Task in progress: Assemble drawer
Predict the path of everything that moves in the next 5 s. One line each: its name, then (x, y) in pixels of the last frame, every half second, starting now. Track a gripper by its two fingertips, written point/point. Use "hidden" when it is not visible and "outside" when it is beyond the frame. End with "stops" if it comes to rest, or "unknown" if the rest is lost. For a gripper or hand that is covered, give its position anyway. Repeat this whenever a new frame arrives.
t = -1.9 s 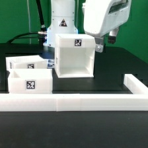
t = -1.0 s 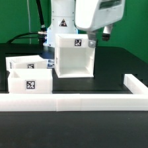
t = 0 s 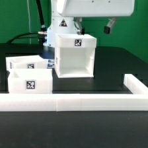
white drawer housing: (75, 55) (75, 55) (75, 55) (75, 55) (75, 55) (74, 56) (74, 56) (77, 59) (84, 65) (92, 69) (95, 70)
gripper: (83, 33)/(104, 32) (80, 29)/(101, 29) (80, 31)/(100, 31) (79, 39)/(98, 39) (82, 42)/(97, 42) (89, 42)/(90, 42) (89, 42)/(90, 42) (93, 45)/(95, 45) (103, 50)/(104, 50) (113, 55)/(115, 55) (116, 55)/(118, 54)

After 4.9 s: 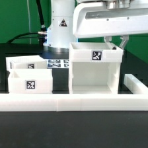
white drawer housing: (95, 71) (95, 69) (100, 68) (106, 68) (112, 69) (117, 71) (120, 73) (121, 74) stops
gripper: (116, 55)/(117, 55) (118, 54)/(120, 54) (121, 55)/(122, 55) (121, 54)/(122, 54) (120, 55)/(121, 55) (124, 57)/(124, 57) (129, 62)/(130, 62) (124, 60)/(136, 64) (115, 42)/(137, 41) (110, 44)/(136, 42) (92, 43)/(122, 38)

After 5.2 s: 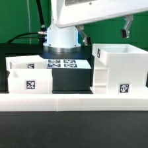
white drawer with knob: (31, 82) (31, 82) (31, 82) (31, 82) (31, 82) (31, 82) (31, 82) (30, 82) (30, 82) (33, 79) (35, 75)
gripper: (90, 44)/(120, 39) (57, 47)/(83, 43) (48, 52)/(74, 47) (39, 63)/(65, 61) (32, 74)/(57, 72) (32, 80)/(57, 79) (34, 84)/(57, 82) (44, 83)/(48, 83) (45, 83)/(47, 83) (48, 78)/(49, 78) (48, 75)/(49, 75)

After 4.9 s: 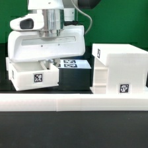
white drawer with knob: (34, 75) (40, 76) (46, 77) (62, 80) (69, 80) (74, 83) (80, 85) (80, 86) (79, 86) (82, 86) (81, 86)
gripper: (48, 75)/(50, 75) (49, 75)/(50, 75) (47, 75)/(48, 75) (56, 77)/(57, 77) (63, 78)/(64, 78) (69, 82)/(69, 82) (70, 83)/(70, 83) (71, 83)/(71, 83) (70, 83)/(70, 83) (71, 83)/(71, 82) (72, 83)/(72, 82)

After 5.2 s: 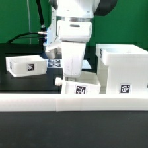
white drawer with knob: (81, 86) (75, 86) (73, 86) (78, 87) (83, 88) (86, 88) (87, 88) (87, 88) (89, 88) (93, 88) (93, 88)
gripper: (71, 83)/(71, 83) (61, 83)/(61, 82) (65, 84)/(65, 84) (68, 85)/(68, 84) (71, 85)/(71, 84) (75, 85)/(74, 84) (74, 85)/(73, 85) (74, 85)/(74, 84) (75, 85)/(75, 85) (80, 85)/(79, 85) (80, 85)/(79, 85)

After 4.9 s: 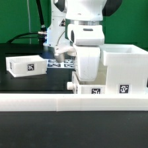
white drawer with knob: (93, 88) (93, 89) (93, 89) (93, 89) (93, 89) (93, 89) (93, 89) (93, 89) (97, 89) (98, 89) (99, 89)
gripper: (80, 85)/(79, 85) (82, 83)/(80, 77) (78, 74)/(74, 66) (69, 73)/(66, 65) (58, 81)/(55, 72) (59, 87)/(56, 77) (66, 94)/(62, 83) (70, 96)/(66, 85) (77, 96)/(74, 85) (76, 97)/(73, 86) (82, 97)/(76, 86)

